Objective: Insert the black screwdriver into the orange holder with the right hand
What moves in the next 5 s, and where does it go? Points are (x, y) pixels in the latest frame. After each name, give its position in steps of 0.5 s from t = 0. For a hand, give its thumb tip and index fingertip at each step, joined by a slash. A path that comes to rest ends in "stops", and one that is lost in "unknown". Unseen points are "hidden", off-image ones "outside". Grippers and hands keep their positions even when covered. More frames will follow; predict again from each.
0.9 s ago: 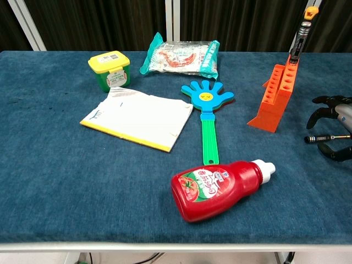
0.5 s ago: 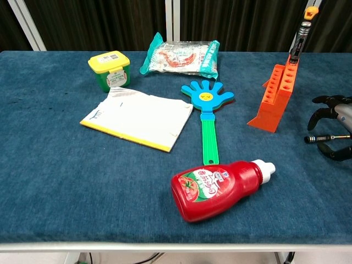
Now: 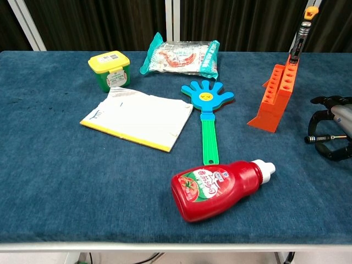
black screwdriver: (326, 139) (326, 139) (325, 135) (335, 104) (324, 63) (306, 54) (298, 57) (297, 61) (288, 72) (289, 76) (290, 76)
right robot hand: (317, 144)/(311, 135) (316, 143)/(312, 136) (315, 138)/(311, 130) (332, 105)/(328, 97) (326, 62)/(322, 50) (312, 48)/(307, 37) (305, 51)/(301, 40) (303, 56)/(300, 44) (300, 57)/(304, 29) (312, 41)/(319, 17) (315, 46)/(325, 18)

